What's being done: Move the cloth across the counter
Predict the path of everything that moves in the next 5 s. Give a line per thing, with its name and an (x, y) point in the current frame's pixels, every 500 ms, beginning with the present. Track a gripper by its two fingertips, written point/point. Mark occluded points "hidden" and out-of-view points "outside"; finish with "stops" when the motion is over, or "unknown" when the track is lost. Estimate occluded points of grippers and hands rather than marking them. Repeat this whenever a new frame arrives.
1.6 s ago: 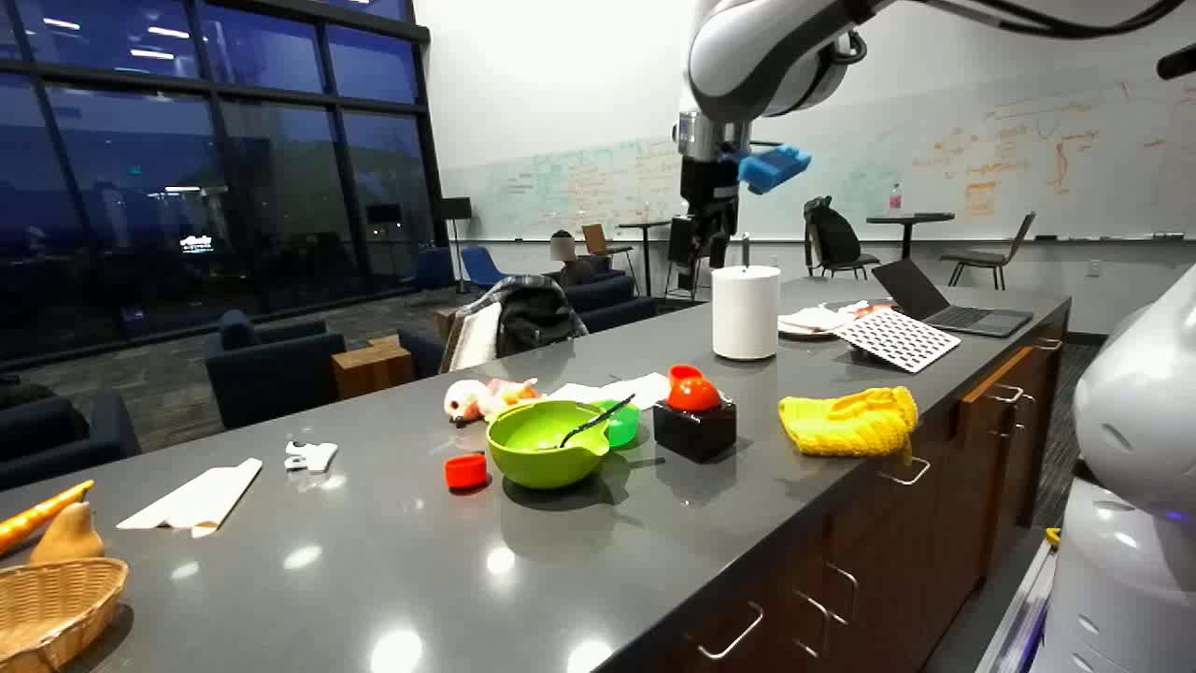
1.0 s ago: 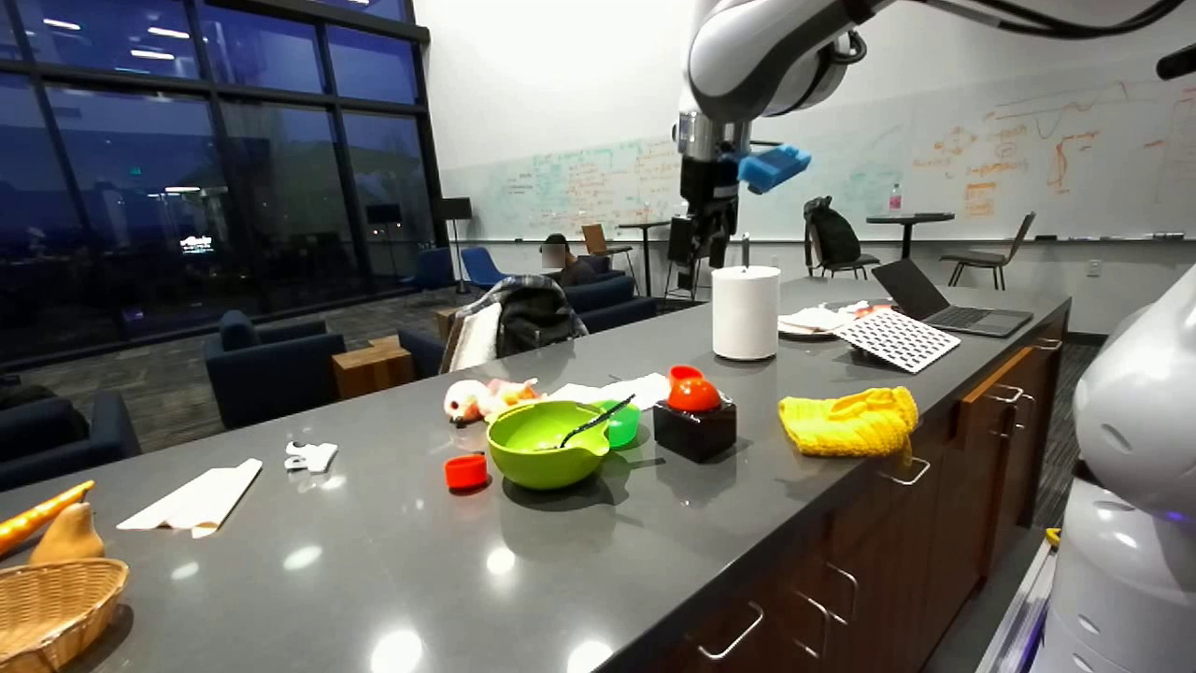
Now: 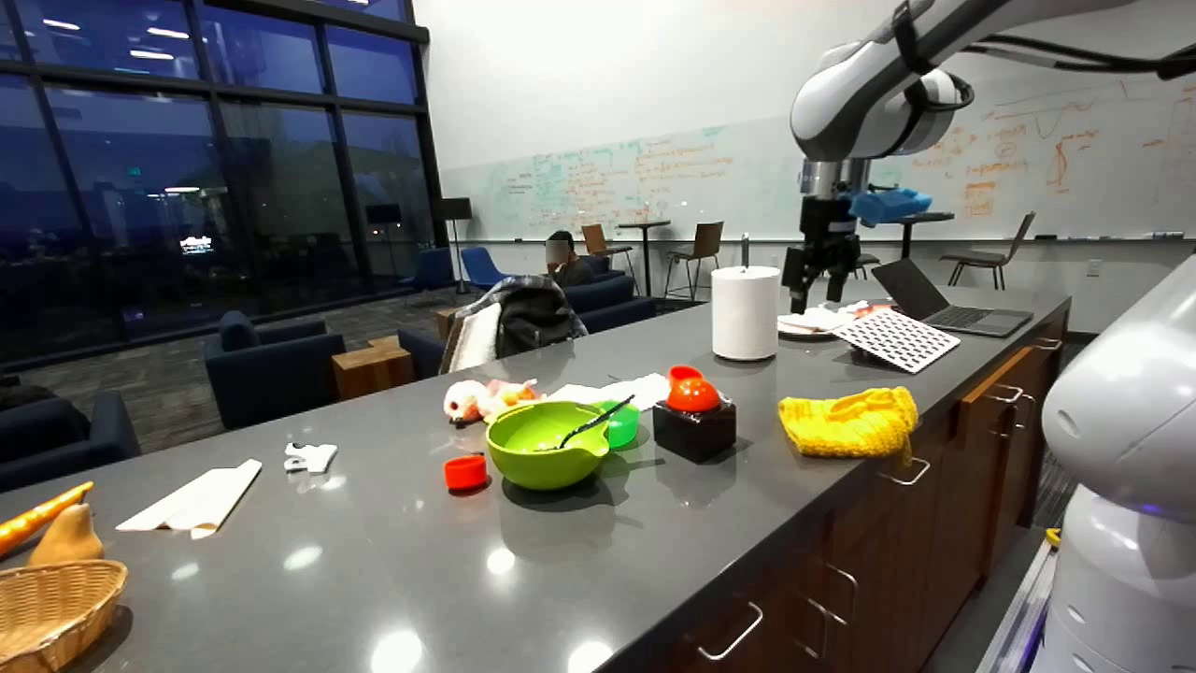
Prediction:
yellow knitted cloth: (848, 423) (848, 423) (848, 423) (848, 423) (848, 423) (850, 423) (854, 424) (850, 424) (840, 422) (831, 412) (808, 376)
gripper: (831, 302)/(799, 315) (864, 340)/(831, 352) (864, 346)/(832, 359) (836, 372)/(804, 383) (817, 395)/(787, 407) (821, 411)/(793, 423) (819, 427)/(791, 437) (813, 427)/(792, 434) (800, 428)/(798, 429) (806, 396)/(805, 396) (804, 322)/(803, 322)

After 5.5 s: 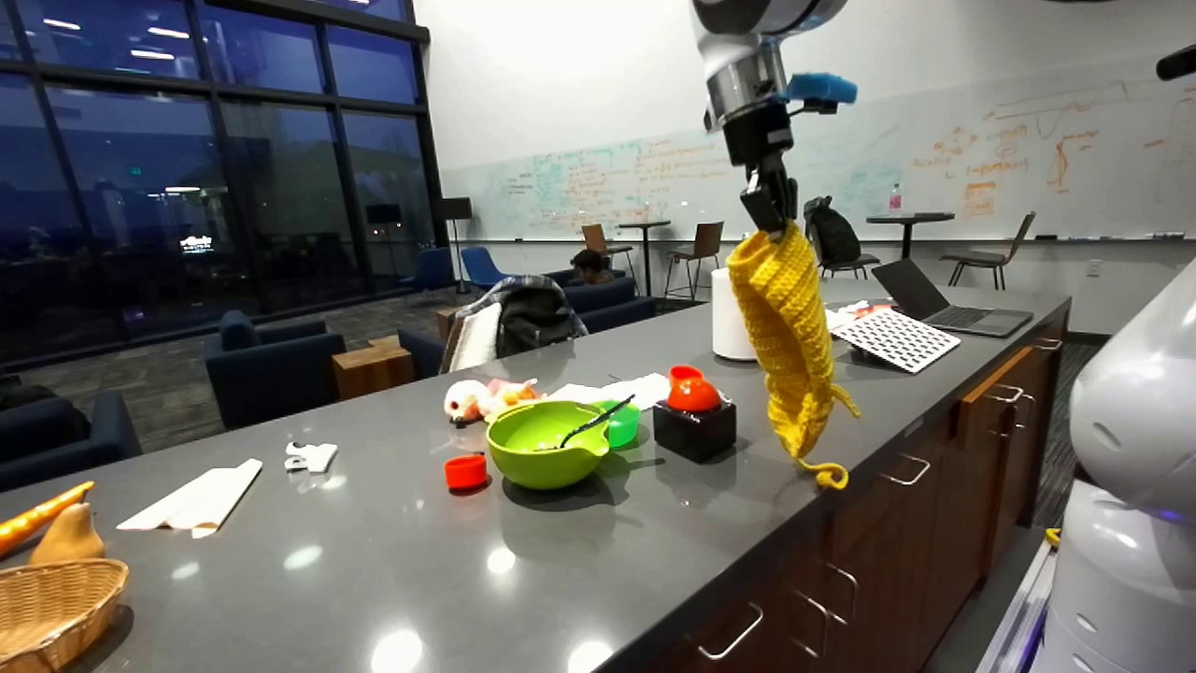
yellow knitted cloth: (787, 342) (745, 342) (730, 396) (707, 445) (663, 480) (619, 515) (596, 540) (591, 556) (587, 573) stops
gripper: (786, 260)/(785, 261) (750, 255)/(749, 256) (724, 321)/(724, 322) (691, 376)/(691, 376) (618, 411)/(618, 411) (564, 471)/(564, 471) (546, 513)/(543, 510) (554, 486)/(546, 482) (617, 443)/(604, 452) (686, 443)/(663, 461) (730, 459)/(701, 480)

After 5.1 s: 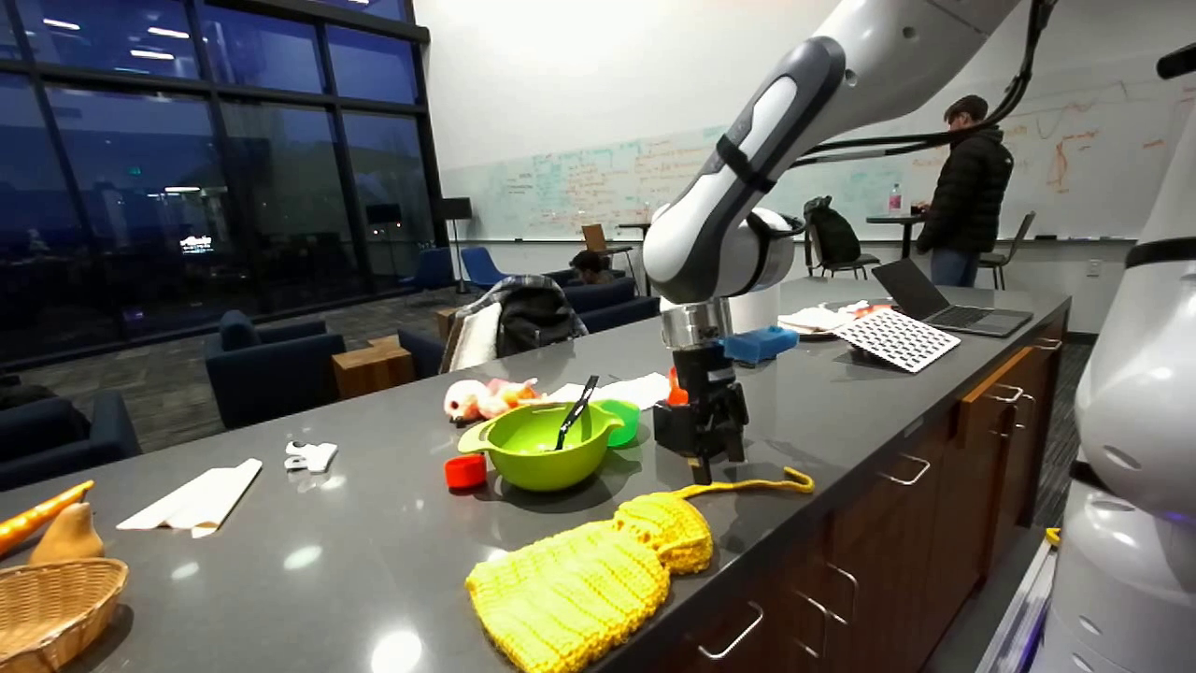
yellow knitted cloth: (585, 580) (585, 580) (585, 580) (585, 580) (585, 580) (588, 577) (612, 556) (646, 525) (677, 499) (678, 503) (666, 522)
gripper: (734, 463)/(704, 484) (742, 477)/(713, 500) (725, 496)/(698, 520) (700, 503)/(675, 526) (684, 511)/(667, 528) (676, 511)/(672, 516) (690, 479)/(689, 480) (716, 437)/(715, 438) (723, 405)/(722, 407) (702, 423)/(702, 426) (664, 473)/(664, 476)

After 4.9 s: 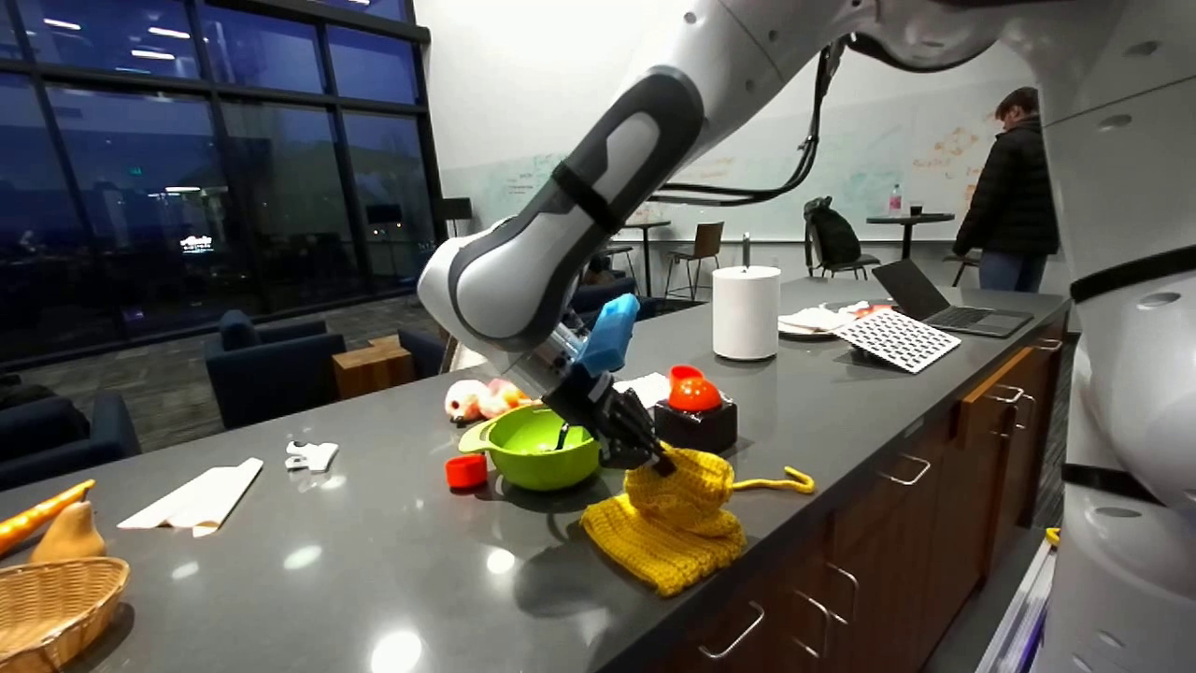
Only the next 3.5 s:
gripper: (669, 467)/(669, 470) (632, 520)/(632, 523) (616, 538)/(608, 559) (603, 486)/(583, 525) (642, 399)/(616, 425) (685, 372)/(658, 389) (704, 344)/(674, 359) (720, 293)/(688, 308)

